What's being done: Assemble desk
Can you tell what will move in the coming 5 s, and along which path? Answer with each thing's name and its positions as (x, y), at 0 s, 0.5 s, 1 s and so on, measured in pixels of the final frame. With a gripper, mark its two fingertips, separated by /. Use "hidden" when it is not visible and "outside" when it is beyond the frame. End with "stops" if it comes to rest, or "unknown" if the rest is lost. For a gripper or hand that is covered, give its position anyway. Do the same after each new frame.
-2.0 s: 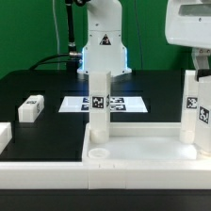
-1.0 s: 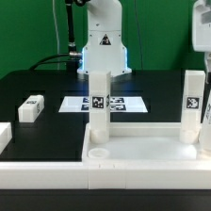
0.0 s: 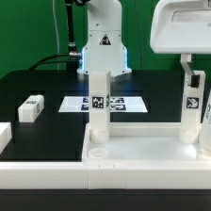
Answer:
white table leg: (209, 114) (209, 114) (208, 115) (205, 114) (204, 114) (206, 113) (208, 113) (209, 113) stops
gripper: (200, 86)/outside (209, 88)/outside (206, 88)/outside (199, 88)/(208, 93) (190, 91)/outside (180, 91)/outside (189, 91)/outside (207, 93)/(207, 93) outside (196, 82)/outside (197, 91)/outside

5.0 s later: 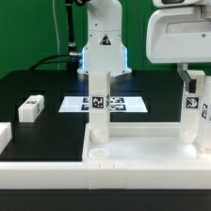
white table leg: (209, 113) (203, 115) (198, 115) (197, 115) (197, 115) (199, 115) (203, 116) (204, 116) (209, 115) stops
gripper: (197, 91)/outside (206, 91)/outside outside outside (176, 71)/outside (183, 87)/outside (193, 89)/outside (198, 89)/outside outside outside outside

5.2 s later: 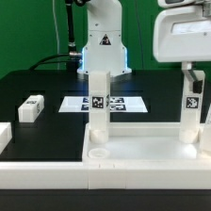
white table leg: (209, 115) (208, 116) (207, 116) (208, 117) (208, 117) (209, 117) (209, 118) stops
white square tabletop: (148, 145) (143, 144) (148, 145) stops
gripper: (203, 91)/outside (200, 94)/outside (203, 93)/outside outside (203, 96)/outside (193, 97)/outside (196, 96)/outside (202, 95)/outside (204, 95)/outside (191, 95)/outside (189, 97)/outside

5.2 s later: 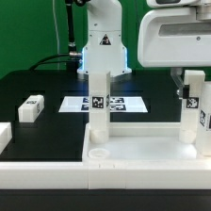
white table leg: (209, 119) (209, 119) (209, 120) (209, 120) (209, 120) (209, 120) (209, 121) (206, 121) stops
gripper: (189, 97)/outside (203, 96)/outside (206, 96)/outside (205, 95)/outside (204, 96)/outside (199, 103)/outside (207, 104)/outside (205, 103)/outside (200, 102)/outside (196, 98)/outside (192, 99)/outside

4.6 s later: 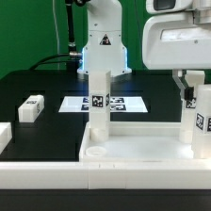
white table leg: (205, 122) (205, 122) (203, 122) (202, 122) (202, 122) (202, 122) (207, 121) (209, 121) stops
gripper: (194, 99)/outside (194, 99)/outside (203, 99)/outside (195, 101)/outside (195, 101)/outside (191, 99)/outside (200, 96)/(209, 100) (206, 96)/(209, 101) (205, 95)/(204, 101) (207, 92)/outside (179, 85)/outside

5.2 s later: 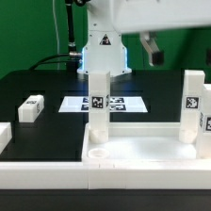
gripper: (163, 67)/(209, 66) (162, 67)/(208, 66) (125, 61)/(170, 57) (85, 59)/(131, 54) (27, 83)/(70, 80) (22, 87)/(64, 83) (5, 89)/(40, 86) (10, 100)/(42, 97) (9, 103)/(40, 101) (11, 112)/(40, 110) (18, 112)/(32, 111)

